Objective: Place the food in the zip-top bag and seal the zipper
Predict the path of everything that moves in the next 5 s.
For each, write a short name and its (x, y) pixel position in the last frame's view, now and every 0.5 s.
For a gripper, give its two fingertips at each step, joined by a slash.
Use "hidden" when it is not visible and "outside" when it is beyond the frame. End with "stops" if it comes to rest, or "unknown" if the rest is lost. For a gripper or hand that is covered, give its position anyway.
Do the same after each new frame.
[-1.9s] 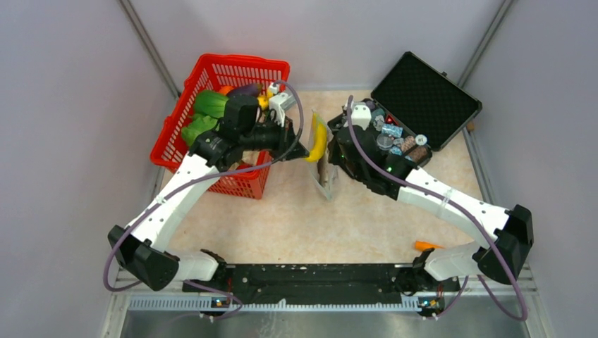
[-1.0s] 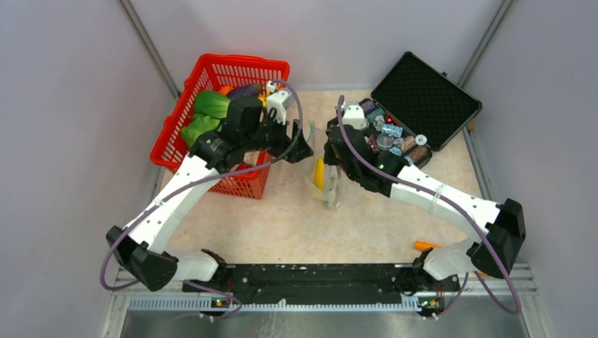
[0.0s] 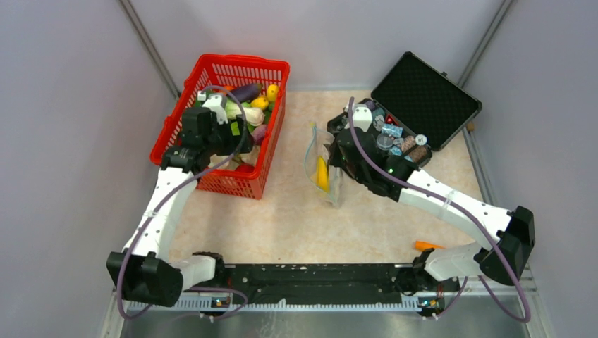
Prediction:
red apple: (244, 169) hidden hidden hidden hidden hidden (243, 157) (244, 145) (254, 135) (287, 142) (312, 152)
robot's left gripper: (228, 143)/(254, 141) (236, 157)/(257, 155) (237, 166)/(258, 166) (238, 171)/(258, 171) (240, 172)/(256, 172) (238, 167)/(253, 167) (233, 155)/(249, 155) (230, 144)/(247, 145) (243, 133)/(257, 135) (291, 144)/(301, 154) (305, 146)/(314, 154)

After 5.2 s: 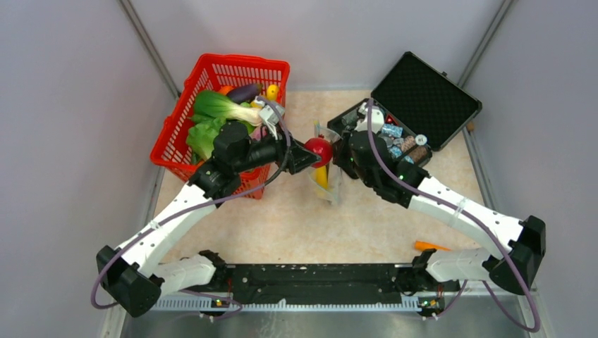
red apple: (318, 152) (316, 155) (316, 156) (324, 178) (326, 179) (330, 180) stops
robot's left gripper: (311, 148)/(320, 156) (309, 153)/(321, 159) (307, 150)/(321, 156) (303, 150)/(322, 159) (288, 137)/(312, 149) (235, 103)/(262, 102) (234, 73)/(255, 69) (255, 88)/(272, 83) (267, 92)/(281, 88) (269, 91)/(275, 90) (261, 91)/(269, 90)

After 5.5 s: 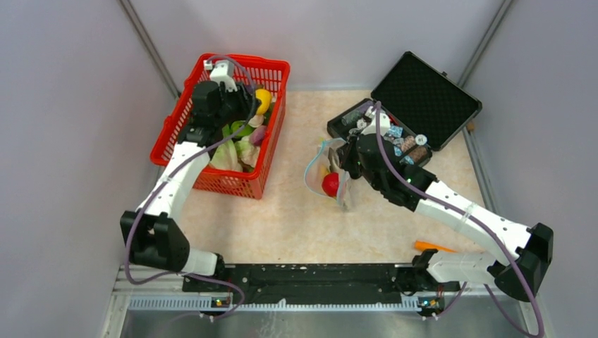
yellow mango: (262, 101) (256, 113) (273, 134) (300, 162) (312, 170) (318, 161) (320, 167) (321, 184) (323, 187) stops
robot's left gripper: (251, 102)/(259, 101) (244, 115)/(252, 115) (255, 123)/(263, 126) (282, 151)/(285, 157) (298, 165)/(303, 170) (307, 159)/(315, 163) (308, 146)/(322, 150) (310, 141)/(329, 150) (247, 121)/(275, 123) (226, 106)/(250, 102) (227, 85)/(251, 82)

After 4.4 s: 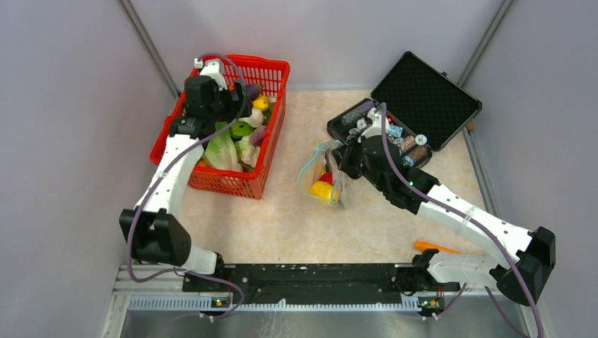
purple eggplant: (244, 93) (244, 93) (244, 93) (244, 93) (245, 93) (247, 90) (256, 103) (282, 127) (302, 148) (316, 167) (319, 170)
robot's left gripper: (227, 108)/(252, 104) (227, 90)/(250, 87) (231, 81)/(251, 82) (235, 83)/(253, 89) (241, 95)/(255, 101) (240, 82)/(254, 87) (250, 96)/(261, 99) (278, 111)/(278, 113) (307, 142)/(308, 158) (316, 161)/(324, 178) (315, 164)/(325, 180)

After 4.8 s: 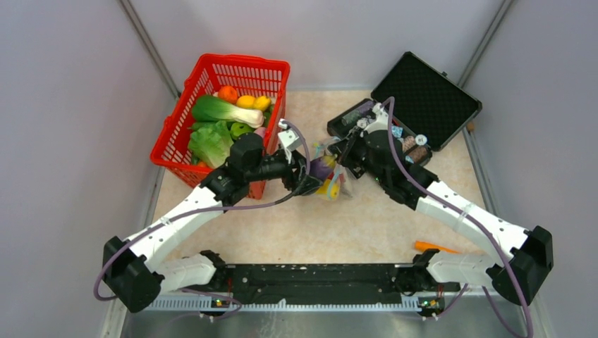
yellow banana: (331, 175) (327, 176) (322, 176) (330, 174) (333, 173) (335, 173) (336, 173) (335, 172) (328, 169) (317, 167) (316, 174)
yellow mango: (327, 189) (320, 190) (316, 191) (331, 189) (335, 189) (339, 189) (342, 189) (340, 187) (331, 185) (316, 184) (313, 188)
purple eggplant: (320, 170) (317, 169) (315, 167) (319, 173) (321, 175) (325, 176) (329, 176) (329, 174) (328, 166) (329, 155) (324, 157)
grey toy fish: (344, 182) (340, 188) (334, 189) (344, 182) (348, 179) (351, 177) (353, 176) (351, 179) (340, 183) (324, 187) (326, 190)
robot's left gripper: (314, 165)/(323, 182) (308, 161)/(320, 176) (305, 160)/(320, 175) (294, 151)/(314, 170) (292, 179)/(307, 192) (302, 181)/(311, 187) (305, 181)/(311, 185) (313, 182)/(313, 182) (308, 161)/(308, 161) (301, 146)/(301, 146) (299, 147)/(299, 147)
robot's right gripper: (329, 147)/(329, 147) (330, 146)/(330, 146) (328, 147)/(328, 147) (331, 147)/(331, 147) (335, 146)/(335, 146) (335, 146)/(335, 146) (335, 146)/(335, 146) (335, 146)/(335, 146) (341, 146)/(341, 146) stops

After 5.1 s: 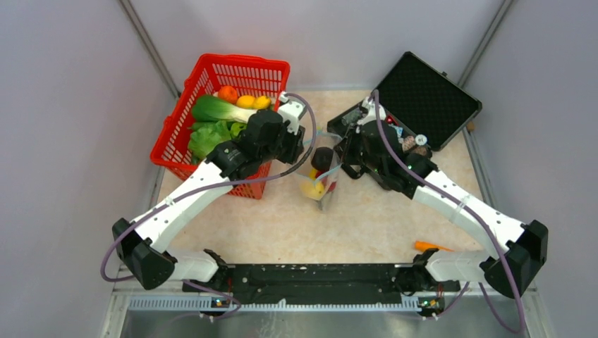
clear zip-top bag: (320, 170) (316, 172) (314, 174) (311, 176) (307, 184) (297, 185) (339, 184) (324, 183) (321, 178) stops
yellow banana: (315, 175) (314, 177) (312, 180) (311, 184) (307, 192) (290, 194) (346, 189) (329, 194) (322, 188) stops
red apple: (326, 182) (326, 182) (326, 184) (325, 186) (321, 187) (302, 191) (351, 184) (342, 191) (336, 187) stops
yellow mango: (312, 189) (311, 190) (311, 192) (311, 195) (309, 202) (295, 206) (350, 196) (326, 202) (317, 193) stops
purple eggplant: (322, 159) (320, 161) (318, 163) (314, 164) (301, 173) (286, 176) (331, 170) (324, 174) (322, 167) stops
grey toy fish: (326, 191) (325, 192) (327, 193) (329, 194) (325, 196) hidden hidden (341, 201) (336, 195) stops
robot's left gripper: (294, 144)/(303, 149) (260, 129)/(288, 138) (213, 130)/(243, 130) (231, 132)/(258, 134) (228, 131)/(255, 133) (228, 131)/(255, 133) (228, 132)/(256, 134) (231, 126)/(258, 130) (235, 80)/(259, 82) (247, 87)/(267, 87) (254, 98)/(274, 103)
robot's right gripper: (335, 147)/(335, 147) (332, 152)/(332, 152) (331, 151)/(331, 151) (320, 151)/(320, 151) (296, 174)/(296, 174) (307, 157)/(307, 157) (326, 155)/(327, 155) (320, 160)/(320, 160) (331, 154)/(331, 154) (328, 158)/(328, 158) (327, 158)/(327, 158)

